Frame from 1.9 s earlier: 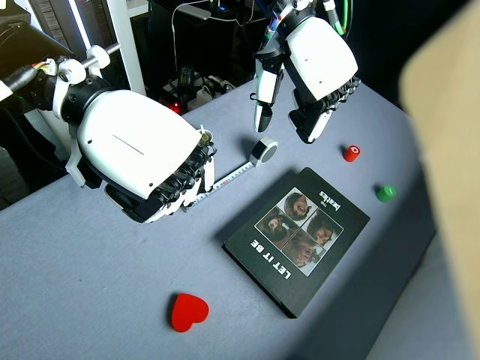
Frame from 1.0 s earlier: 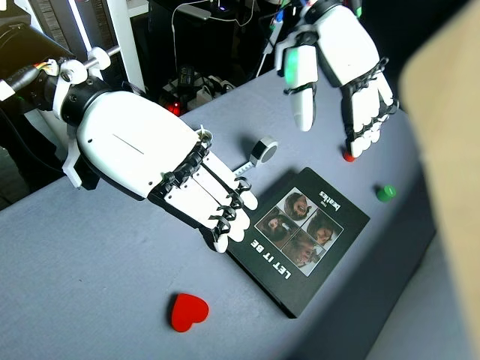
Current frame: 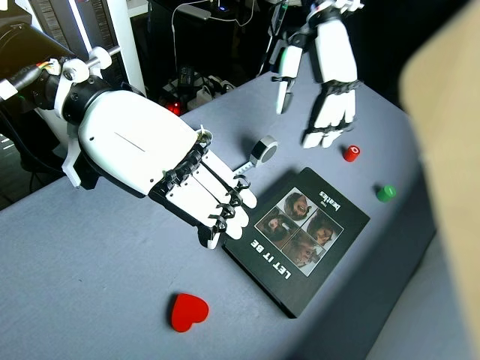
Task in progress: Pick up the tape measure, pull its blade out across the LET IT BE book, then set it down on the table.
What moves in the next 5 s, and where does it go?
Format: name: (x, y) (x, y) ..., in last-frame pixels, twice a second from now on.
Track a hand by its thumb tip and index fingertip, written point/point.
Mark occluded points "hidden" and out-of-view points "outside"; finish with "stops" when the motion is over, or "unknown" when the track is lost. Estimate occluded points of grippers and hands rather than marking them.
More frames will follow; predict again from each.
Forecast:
right robot hand: (279, 112)/(306, 146) (263, 115)/(283, 148) (265, 126)/(288, 155) (265, 131)/(289, 158) (263, 133)/(286, 159) (258, 133)/(281, 159) (253, 135)/(276, 161) (251, 140)/(273, 165) (251, 143)/(272, 168) (250, 144)/(269, 168) (253, 142)/(268, 163)

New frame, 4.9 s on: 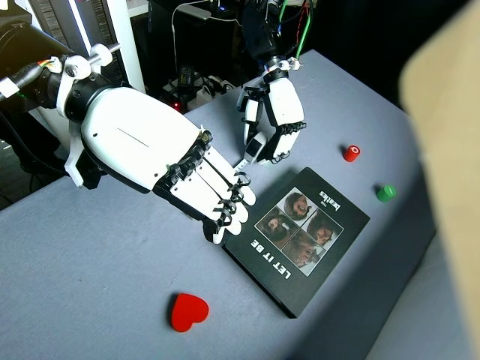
grey tape measure: (256, 147) (290, 150) (311, 147) (332, 143) (345, 141) stops
left robot hand: (206, 169)/(252, 202) (216, 150)/(263, 184) (252, 157)/(290, 184) (288, 164)/(318, 184) (309, 174)/(334, 188) (309, 188)/(332, 200) (308, 198)/(328, 208) (302, 200)/(319, 208) (300, 202)/(317, 209) (300, 198)/(315, 206) (297, 195)/(311, 202)
right robot hand: (247, 142)/(261, 161) (277, 140)/(295, 168) (298, 138)/(315, 166) (319, 136)/(335, 164) (331, 135)/(346, 163) (330, 135)/(346, 162) (329, 136)/(345, 162) (328, 138)/(344, 163) stops

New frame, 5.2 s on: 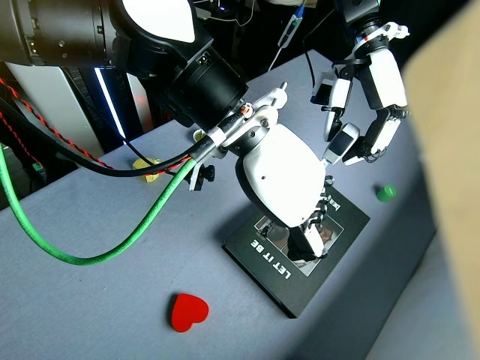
left robot hand: (297, 195)/(311, 202) (298, 194)/(311, 201) (298, 195)/(309, 201) (298, 195)/(309, 201) (298, 195)/(309, 201) (297, 197)/(307, 203) (295, 202)/(305, 209) (285, 219)/(295, 225) (275, 235)/(284, 242) (268, 251)/(278, 258) (263, 266)/(273, 273)

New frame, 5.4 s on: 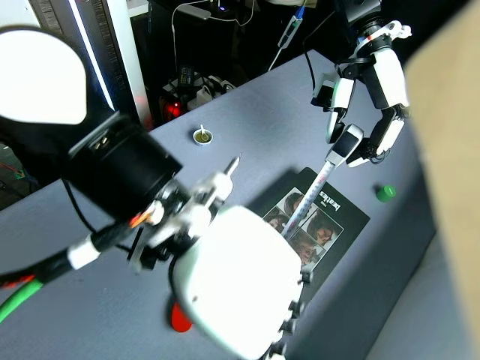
grey tape measure: (346, 144) (346, 145) (347, 145) (347, 145) (349, 145) (351, 150) (352, 155) (351, 158) (349, 160) (347, 160) (345, 161)
left robot hand: (259, 276)/(269, 283) (252, 300)/(263, 307) (251, 303)/(263, 311) (251, 287)/(291, 328) (264, 243)/(317, 312) (264, 188)/(321, 253) (251, 159)/(312, 216) (236, 155)/(293, 219) (232, 154)/(289, 217) (233, 152)/(292, 210) (234, 150)/(295, 202)
right robot hand: (329, 141)/(349, 164) (330, 142)/(349, 165) (330, 142)/(349, 165) (331, 142)/(349, 165) (335, 141)/(352, 164) (337, 145)/(353, 168) (339, 150)/(354, 173) (337, 154)/(351, 176) (335, 155)/(349, 177) (333, 156)/(347, 177) (331, 157)/(345, 178)

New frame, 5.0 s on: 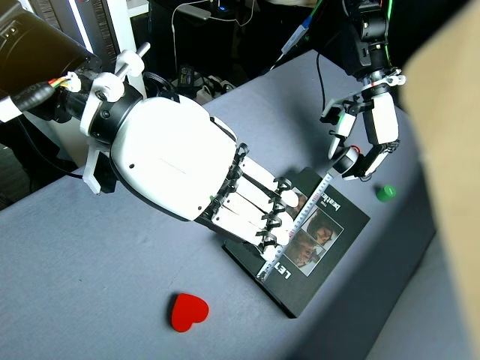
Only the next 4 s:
grey tape measure: (345, 161) (339, 156) (316, 137) (300, 138) (304, 144) (301, 150) (301, 156) stops
left robot hand: (234, 150)/(295, 201) (232, 144)/(294, 195) (231, 140)/(291, 188) (228, 135)/(289, 182) (227, 133)/(289, 178) (227, 131)/(288, 177) (228, 131)/(289, 176) (224, 139)/(270, 172) (219, 151)/(238, 164)
right robot hand: (331, 157)/(345, 178) (326, 150)/(340, 174) (303, 131)/(317, 153) (288, 132)/(300, 153) (293, 139)/(306, 159) (295, 145)/(310, 163) (319, 145)/(338, 166) (319, 148)/(343, 164) (304, 153)/(332, 159)

